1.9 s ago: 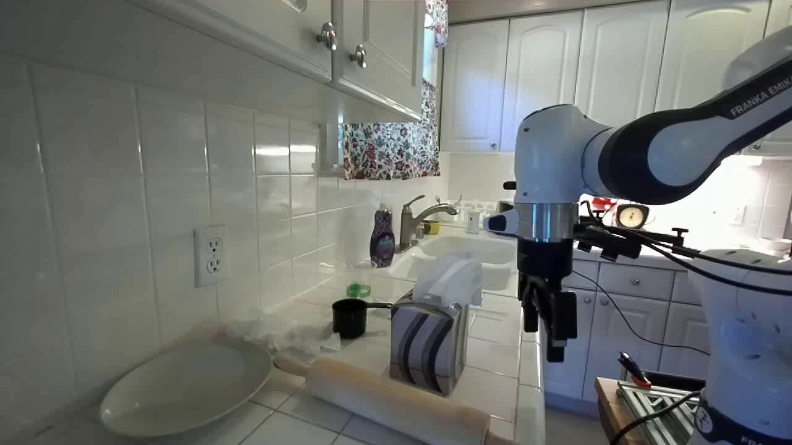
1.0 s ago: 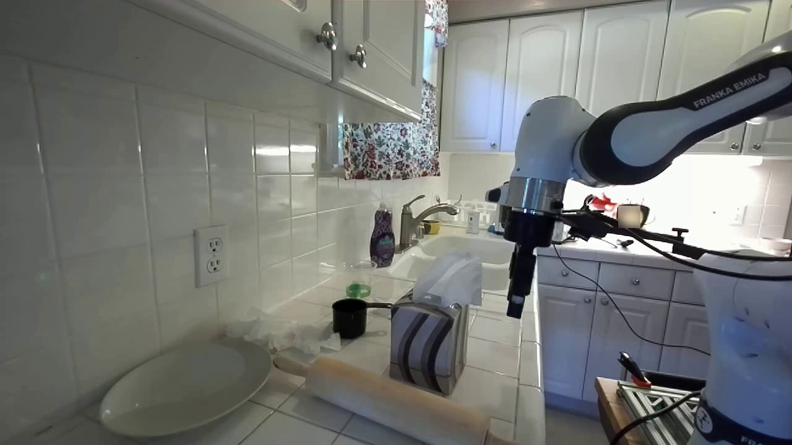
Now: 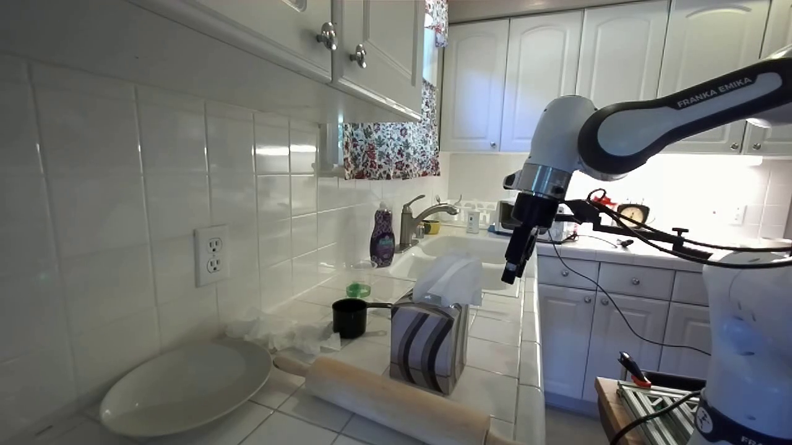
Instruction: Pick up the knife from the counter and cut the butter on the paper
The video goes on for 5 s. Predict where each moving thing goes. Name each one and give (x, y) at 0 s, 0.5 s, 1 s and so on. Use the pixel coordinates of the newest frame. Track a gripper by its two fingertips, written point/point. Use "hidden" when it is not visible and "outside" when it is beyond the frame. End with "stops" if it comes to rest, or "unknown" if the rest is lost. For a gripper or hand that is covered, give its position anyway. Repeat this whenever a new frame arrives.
gripper: (514, 276)/(507, 282) (514, 264)/(500, 261) (518, 256)/(503, 253) (507, 260)/(497, 262) (493, 270)/(483, 276) (493, 286)/(483, 293) (491, 295)/(482, 304) (489, 301)/(481, 310) (486, 308)/(482, 312) stops

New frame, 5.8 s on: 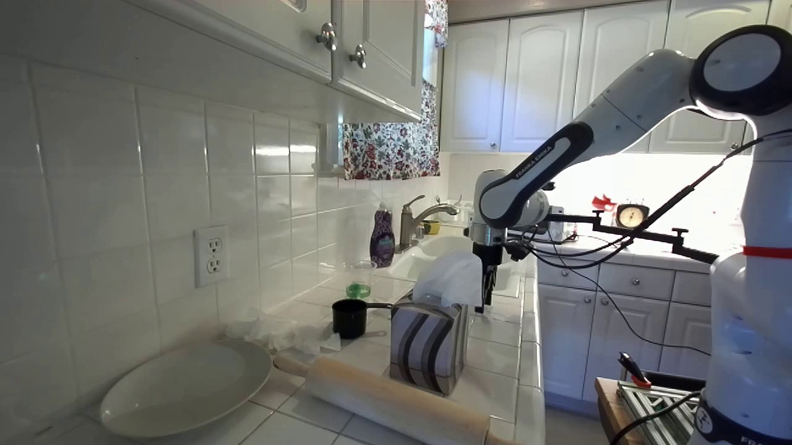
knife: (468, 308) (468, 308) (468, 306) (466, 286) (461, 269) (458, 262) hidden hidden hidden hidden hidden
gripper: (486, 304)/(480, 312) (483, 308)/(482, 310) (482, 309)/(482, 309) (478, 291)/(478, 291) (471, 276)/(471, 276) (469, 269)/(469, 269) (472, 269)/(471, 268) (472, 270)/(471, 270) (468, 270)/(467, 270) (464, 276)/(463, 276) (457, 281)/(456, 281)

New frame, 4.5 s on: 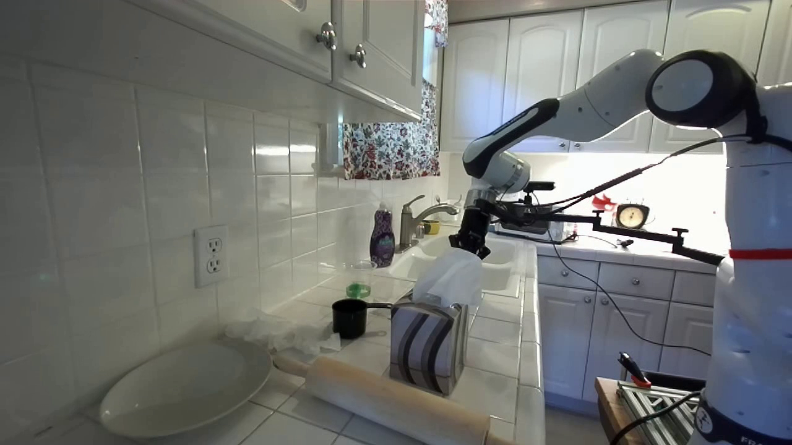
gripper: (463, 276)/(462, 276) (457, 282)/(456, 281) (454, 284)/(453, 284) (454, 285)/(453, 285) (454, 286)/(452, 285) (452, 288)/(450, 287) stops

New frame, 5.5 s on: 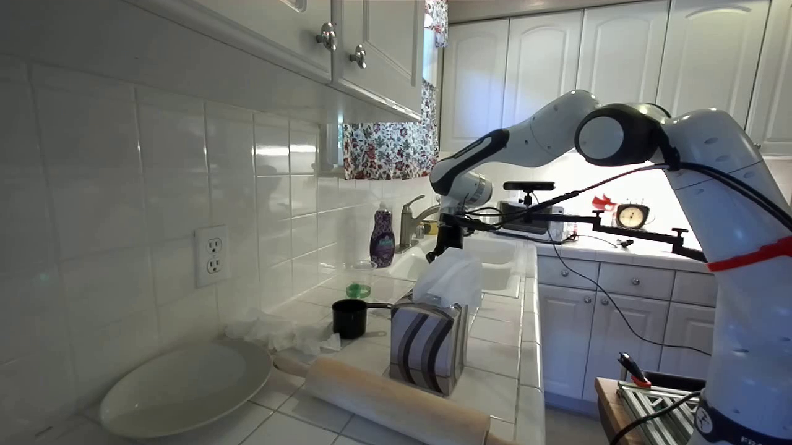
gripper: (447, 291)/(445, 291) (444, 291)/(443, 290) (441, 290)/(440, 290) (440, 290)/(438, 290) (439, 288)/(438, 288) (438, 287)/(437, 286) (436, 286)/(435, 286) (435, 287)/(434, 287) (438, 290)/(437, 290) (434, 289)/(433, 289) (426, 288)/(425, 288)

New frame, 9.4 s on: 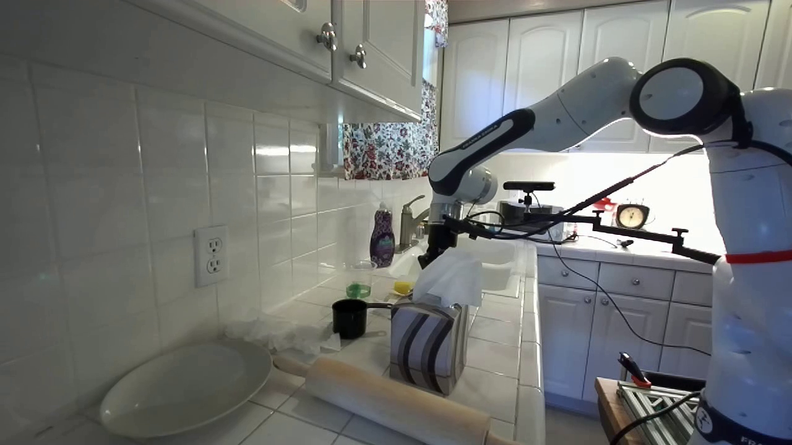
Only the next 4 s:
gripper: (437, 296)/(436, 296) (442, 302)/(440, 302) (443, 306)/(442, 306) (442, 308)/(441, 308) (447, 306)/(434, 306) (457, 293)/(434, 294) (472, 280)/(454, 287) (475, 271)/(463, 278) (477, 265)/(467, 271)

